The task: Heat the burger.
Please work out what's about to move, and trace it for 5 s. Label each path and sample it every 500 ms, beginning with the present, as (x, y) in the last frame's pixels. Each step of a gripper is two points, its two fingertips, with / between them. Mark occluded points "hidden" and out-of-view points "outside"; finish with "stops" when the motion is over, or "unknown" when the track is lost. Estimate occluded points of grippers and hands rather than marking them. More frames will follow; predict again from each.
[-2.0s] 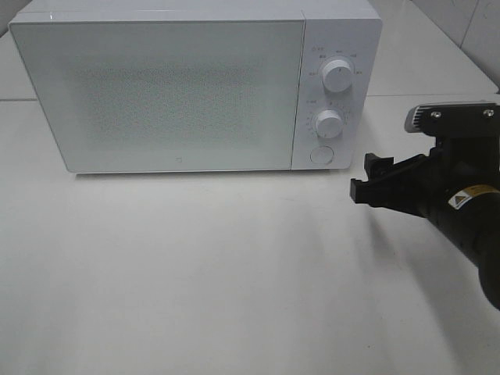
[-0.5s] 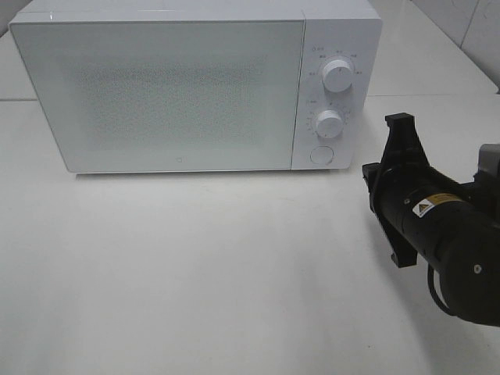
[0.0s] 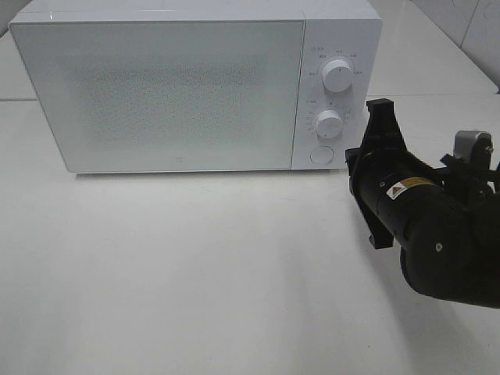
white microwave door: (169, 96) (169, 96) (169, 96) (169, 96) (169, 96) (169, 96) (169, 96) (161, 105) (121, 147) (93, 169) (73, 177)
right gripper: (352, 159)/(352, 153) (328, 161)/(328, 156) (321, 160)/(321, 155) (325, 159)/(325, 155) (323, 159)/(323, 155) (320, 158)/(320, 154) (320, 157)/(320, 153) (317, 155)/(317, 152) (317, 155)/(317, 152) (315, 160)/(315, 155) (312, 167)/(310, 162)

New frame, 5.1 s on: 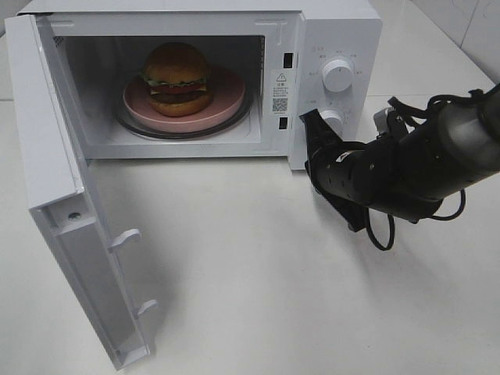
right gripper: (312, 168)/(309, 163) (292, 156)/(289, 152) (322, 168)/(327, 161) (375, 194)/(380, 176) (369, 211)/(383, 181) (344, 195)/(359, 173) (284, 181)/(294, 158) (244, 166)/(249, 146) (215, 152)/(218, 134) (200, 150)/(202, 130) (189, 145)/(191, 125)

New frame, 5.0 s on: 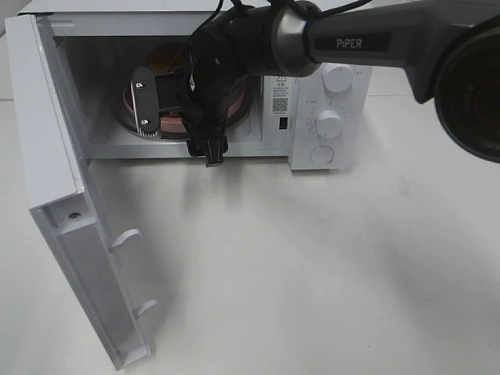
pink plate: (184, 98) (184, 98) (183, 98) (168, 100) (153, 104) (152, 108) (156, 113) (160, 119) (179, 127) (203, 135) (226, 146)
burger: (177, 80) (177, 80) (175, 80) (145, 82) (126, 87) (123, 93) (126, 99) (129, 103) (151, 112) (173, 119) (192, 128)
right gripper: (189, 145)/(191, 125) (173, 148)/(176, 126) (163, 135)/(165, 125) (156, 133)/(157, 126) (145, 139)/(146, 133) (141, 143)/(141, 137) (144, 150)/(145, 144) (148, 158)/(149, 152) (170, 171)/(170, 163) (199, 182)/(199, 174) (226, 199)/(225, 190)

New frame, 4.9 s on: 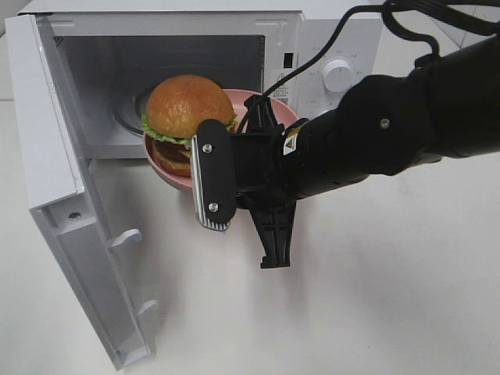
pink plate: (223, 144) (237, 155) (271, 186) (302, 207) (322, 219) (345, 221) (408, 214) (482, 205) (498, 199) hidden hidden
burger: (190, 127) (199, 133) (233, 164) (265, 184) (285, 197) (306, 200) (373, 192) (453, 182) (498, 168) hidden (498, 207)
right gripper: (223, 195)/(223, 187) (238, 216)/(237, 205) (274, 263)/(271, 247) (313, 293)/(310, 276) (338, 307)/(333, 289) (357, 307)/(353, 289) (413, 293)/(411, 276) (479, 274)/(477, 259) outside outside outside

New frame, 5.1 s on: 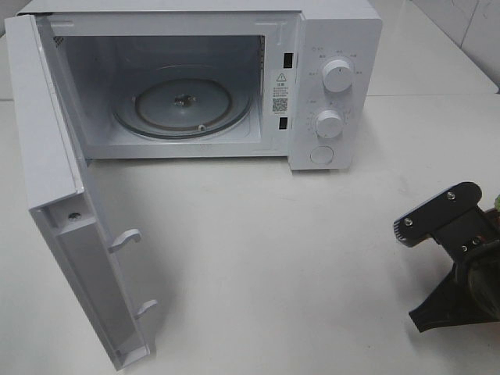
burger: (498, 207) hidden hidden hidden hidden hidden hidden (498, 242) stops

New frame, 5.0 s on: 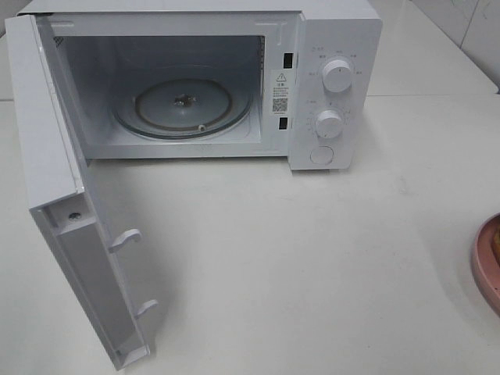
white microwave door: (69, 178) (69, 178) (69, 178) (69, 178) (69, 178) (69, 178) (69, 178) (69, 178) (137, 145) (166, 102) (168, 100)
left gripper: outside outside outside outside outside outside outside (23, 138)/(27, 147) (88, 119)/(92, 126) (151, 88)/(156, 95) (193, 65)/(197, 72)

